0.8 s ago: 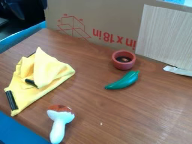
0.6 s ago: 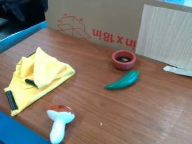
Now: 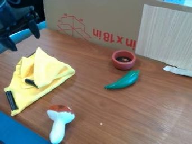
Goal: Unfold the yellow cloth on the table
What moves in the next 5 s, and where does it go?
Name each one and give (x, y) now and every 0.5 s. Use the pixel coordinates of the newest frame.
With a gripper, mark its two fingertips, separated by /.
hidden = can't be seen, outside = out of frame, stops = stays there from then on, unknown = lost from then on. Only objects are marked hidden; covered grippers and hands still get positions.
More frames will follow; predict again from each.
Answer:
yellow cloth: (37, 79) (37, 79) (37, 79) (37, 79) (37, 79) (36, 80) (36, 81) (37, 75) (36, 69) (38, 64) (42, 60)
black robot gripper: (16, 51)/(38, 38) (22, 75)/(42, 61) (24, 82)/(43, 67) (26, 89)/(45, 73) (29, 86)/(44, 74) (33, 81)/(43, 73) (37, 76)/(42, 72) (41, 49)/(46, 45) (45, 30)/(49, 26) (49, 23)/(54, 20) (54, 22)/(59, 19)

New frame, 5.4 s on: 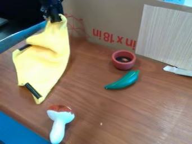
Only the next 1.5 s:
yellow cloth: (44, 58) (44, 62) stops
black robot gripper: (57, 22)/(62, 17) (52, 19)/(62, 11) (45, 6)/(61, 0) (34, 6)/(57, 2)

